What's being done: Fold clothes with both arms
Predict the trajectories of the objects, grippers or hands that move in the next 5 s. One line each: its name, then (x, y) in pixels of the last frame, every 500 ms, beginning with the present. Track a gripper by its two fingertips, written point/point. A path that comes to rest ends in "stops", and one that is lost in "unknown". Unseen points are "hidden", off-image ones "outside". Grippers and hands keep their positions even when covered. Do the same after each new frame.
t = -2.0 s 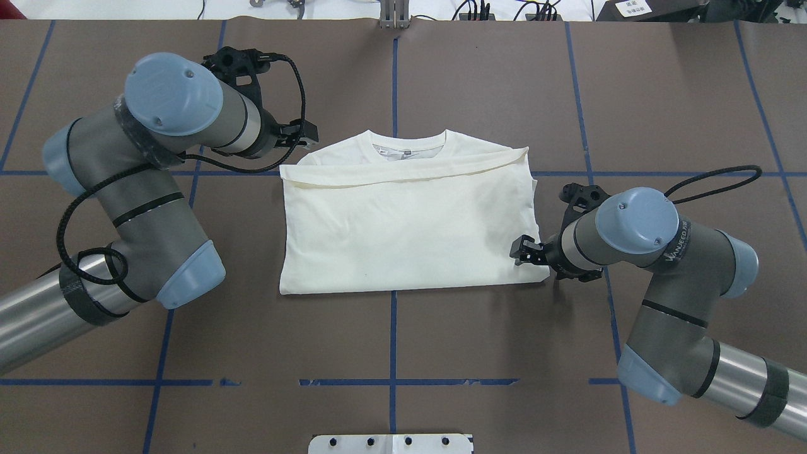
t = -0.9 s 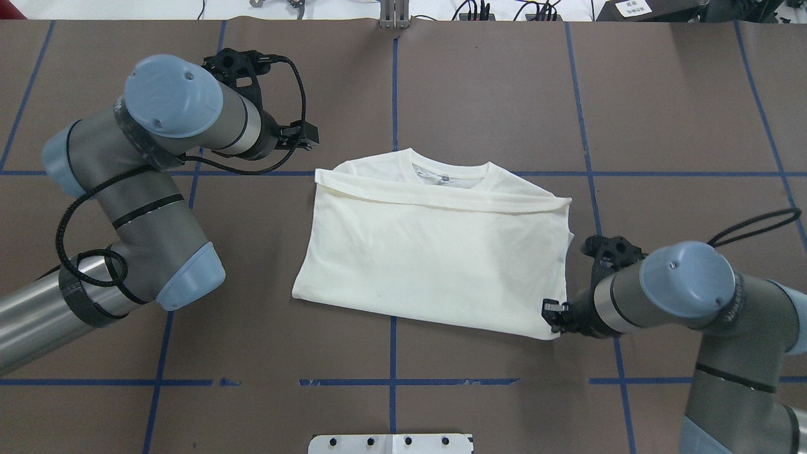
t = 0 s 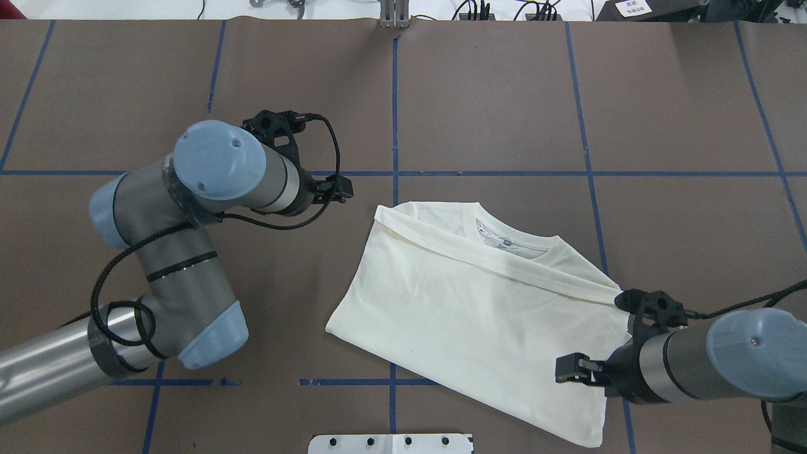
white t-shirt: (485, 315) (485, 315) (485, 315) (486, 315) (486, 314) (472, 301) (442, 274) (411, 247) (396, 219) stops
robot's left gripper: (293, 207)/(340, 198) (318, 299)/(360, 283) (317, 329)/(357, 313) (323, 340)/(356, 326) (337, 326)/(343, 323) (330, 282)/(331, 281) (319, 191)/(320, 191) (327, 123)/(328, 123) (332, 104)/(333, 103) (326, 100)/(336, 98) (308, 97)/(349, 91)
robot's right gripper: (562, 383)/(601, 394) (546, 315)/(593, 334) (541, 309)/(588, 328) (541, 307)/(587, 326) (542, 305)/(589, 324) (534, 297)/(580, 316) (533, 293)/(579, 313) (534, 293)/(579, 313) (533, 293)/(579, 313) (532, 293)/(578, 313) (516, 285)/(564, 302)

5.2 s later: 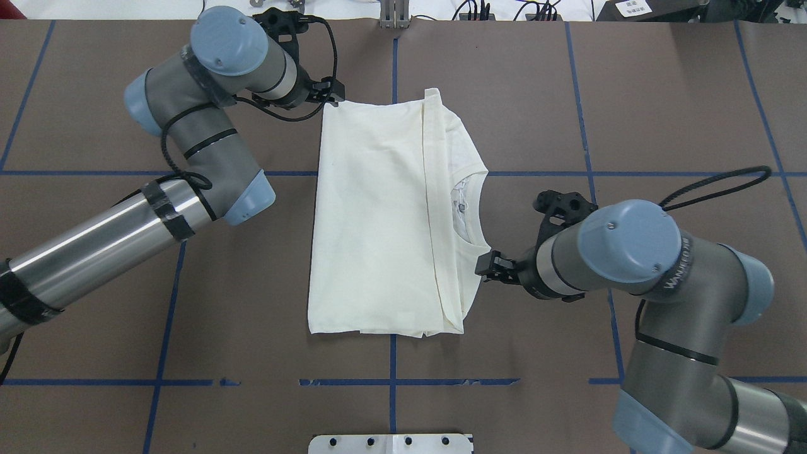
robot's left gripper: (292, 104)/(335, 101) (267, 115)/(313, 115) (266, 123)/(312, 123) (267, 127)/(313, 128) (269, 129)/(314, 130) (269, 130)/(315, 130) (274, 134)/(319, 135) (276, 134)/(321, 135) stops
robot's right gripper: (491, 278)/(540, 293) (453, 289)/(502, 293) (429, 298)/(477, 297) (429, 304)/(477, 302) (441, 310)/(488, 306) (449, 307)/(497, 302) (469, 304)/(516, 298) (494, 294)/(544, 289) (476, 238)/(525, 231) (451, 195)/(500, 191) (454, 180)/(505, 174)

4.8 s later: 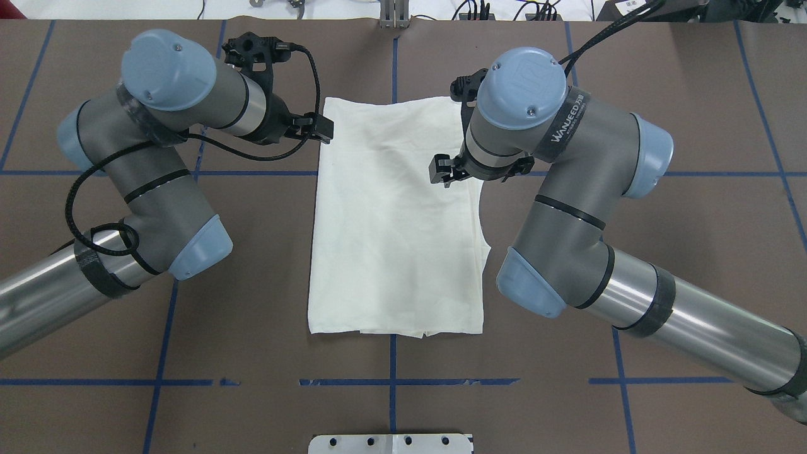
robot's left gripper: (281, 136)/(327, 137) (282, 136)/(329, 138) (298, 197)/(344, 195) (300, 273)/(344, 260) (306, 317)/(343, 305) (309, 330)/(342, 321) (304, 327)/(335, 318) (308, 327)/(332, 320) (318, 321)/(320, 320) (322, 319)/(323, 319) (325, 320)/(327, 319)
robot's right gripper: (449, 183)/(499, 178) (471, 183)/(521, 177) (484, 204)/(534, 198) (492, 229)/(543, 225) (488, 238)/(540, 235) (488, 238)/(540, 235) (487, 238)/(539, 235) (487, 238)/(539, 235) (488, 238)/(540, 235) (481, 244)/(534, 245) (454, 282)/(503, 302)

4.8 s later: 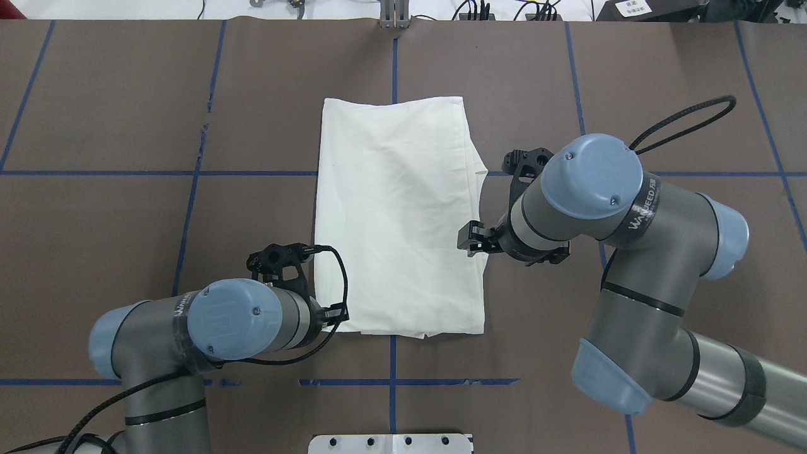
white t-shirt: (398, 219) (398, 219) (398, 219) (398, 219) (398, 219) (398, 219) (398, 219) (398, 219) (398, 219) (398, 219) (406, 258)
robot's left gripper: (325, 320)/(326, 320) (325, 320)/(327, 319) (326, 320)/(327, 320) (327, 320)/(328, 319) (328, 319)/(329, 319) (329, 319)/(330, 319) (329, 319)/(330, 319) (328, 319)/(330, 319) (329, 319)/(330, 319) (330, 319)/(331, 319) (335, 347)/(337, 347)
robot's right gripper: (463, 265)/(514, 279) (448, 302)/(492, 329) (448, 307)/(488, 337) (442, 301)/(481, 331) (441, 302)/(480, 332) (445, 306)/(484, 335) (447, 307)/(482, 334) (455, 313)/(472, 325) (459, 312)/(461, 314) (456, 308)/(458, 310) (465, 346)/(467, 348)

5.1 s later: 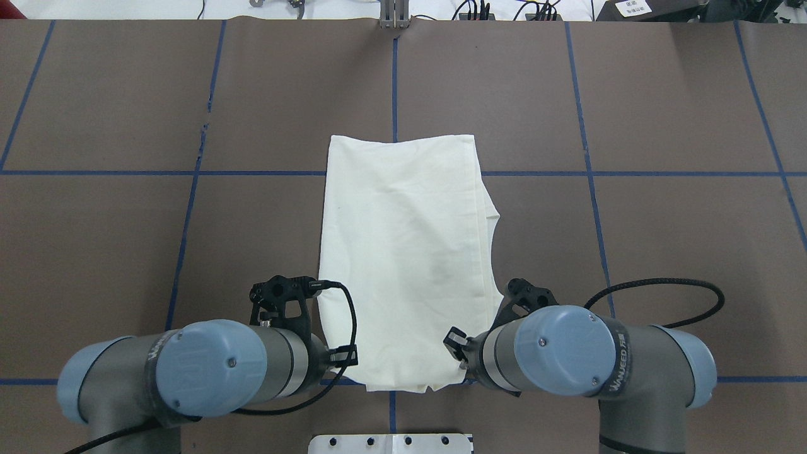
white t-shirt: (407, 266) (407, 288) (405, 278) (415, 246) (421, 223) (414, 209) (410, 199) stops
robot's left gripper: (334, 358)/(335, 358) (322, 406)/(323, 406) (342, 370)/(344, 370) (347, 258)/(348, 258) (345, 207)/(347, 207) (347, 171)/(348, 171) (325, 151)/(327, 150) (285, 125)/(313, 126) (302, 167)/(343, 164) (328, 210)/(366, 206) (353, 226)/(390, 221)
robot's right gripper: (465, 359)/(468, 361) (463, 390)/(466, 392) (471, 330)/(473, 332) (471, 253)/(473, 254) (459, 189)/(461, 190) (455, 149)/(457, 150) (444, 129)/(456, 139) (448, 97)/(484, 124) (474, 94)/(512, 118) (504, 90)/(547, 109) (513, 87)/(556, 105)

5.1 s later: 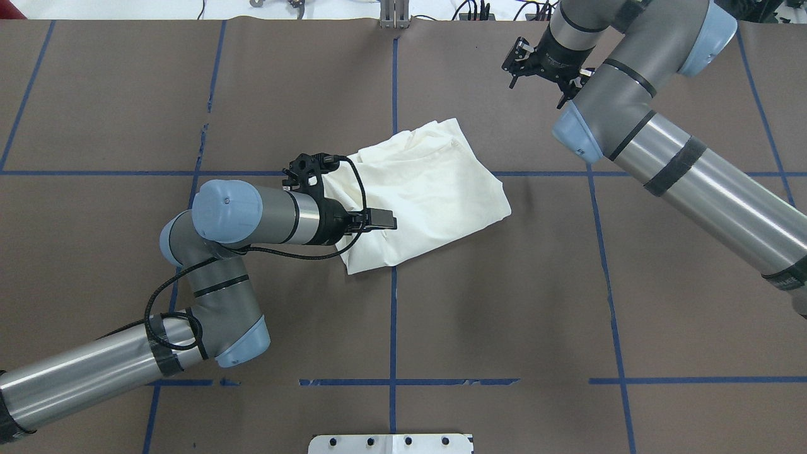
robot's left gripper: (357, 229)/(395, 224) (371, 244)/(409, 240) (375, 275)/(413, 273) (351, 286)/(388, 286) (255, 178)/(293, 184) (64, 65)/(109, 89) outside outside outside outside outside
robot's right gripper: (514, 86)/(557, 105) (519, 85)/(563, 103) (527, 77)/(570, 96) (541, 75)/(585, 92) (607, 82)/(655, 92) (738, 109)/(790, 106) outside outside outside outside outside

